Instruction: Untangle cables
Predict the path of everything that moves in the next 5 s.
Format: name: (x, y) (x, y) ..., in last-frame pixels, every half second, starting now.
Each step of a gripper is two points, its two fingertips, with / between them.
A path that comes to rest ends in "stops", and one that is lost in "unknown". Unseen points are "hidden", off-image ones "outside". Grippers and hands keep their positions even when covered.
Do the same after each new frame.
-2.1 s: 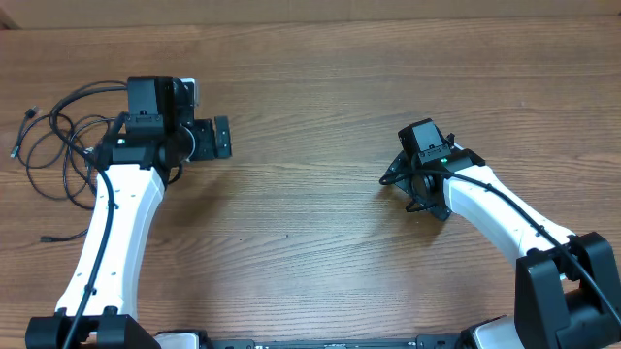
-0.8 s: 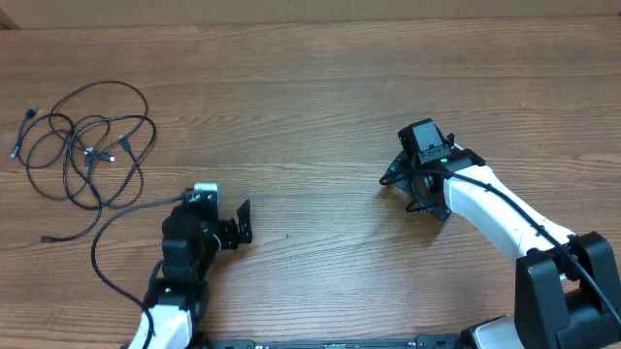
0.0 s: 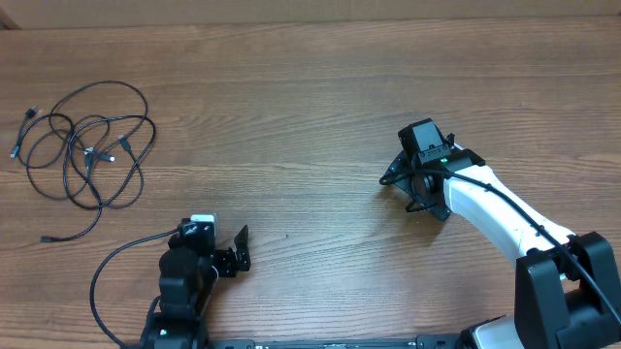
robot's left gripper: (200, 226)/(244, 228) (189, 207)/(238, 213) (175, 202)/(228, 207) stops
robot's right gripper: (399, 176)/(435, 202) (399, 176)/(435, 202) (399, 176)/(435, 202) (399, 176)/(435, 202) (399, 176)/(435, 202) (399, 176)/(435, 202) (399, 176)/(435, 202) (399, 176)/(435, 202) (405, 153)/(442, 183) (439, 136)/(471, 168) (457, 144)/(486, 175)

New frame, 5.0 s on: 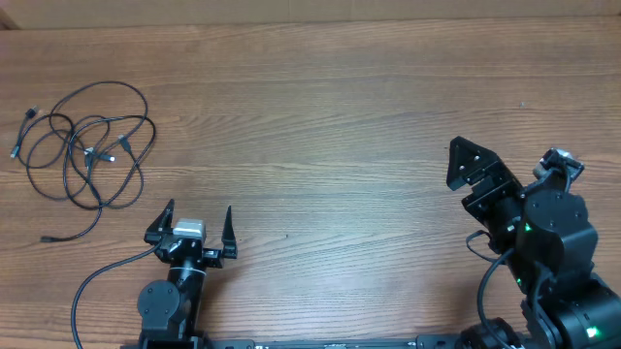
robot's right gripper: (457, 144)/(486, 175) (450, 163)/(483, 195) (456, 199)/(486, 227) (458, 219)/(485, 245) (459, 225)/(484, 252) (453, 229)/(478, 257) (452, 227)/(477, 254) (458, 204)/(478, 227) (482, 182)/(494, 191) (463, 187)/(479, 201) (463, 187)/(479, 201)

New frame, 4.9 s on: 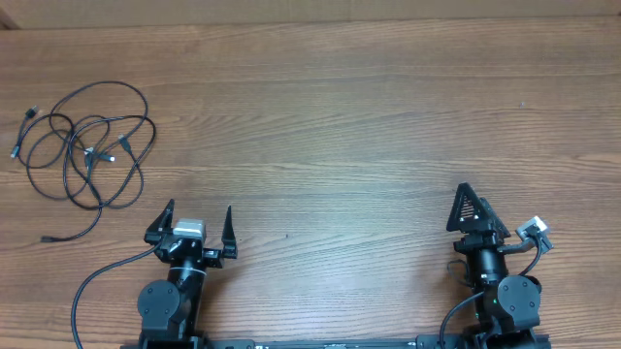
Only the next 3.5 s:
robot's right gripper: (463, 187)/(479, 201) (463, 187)/(479, 201) (451, 191)/(488, 198) (436, 199)/(489, 192) stops

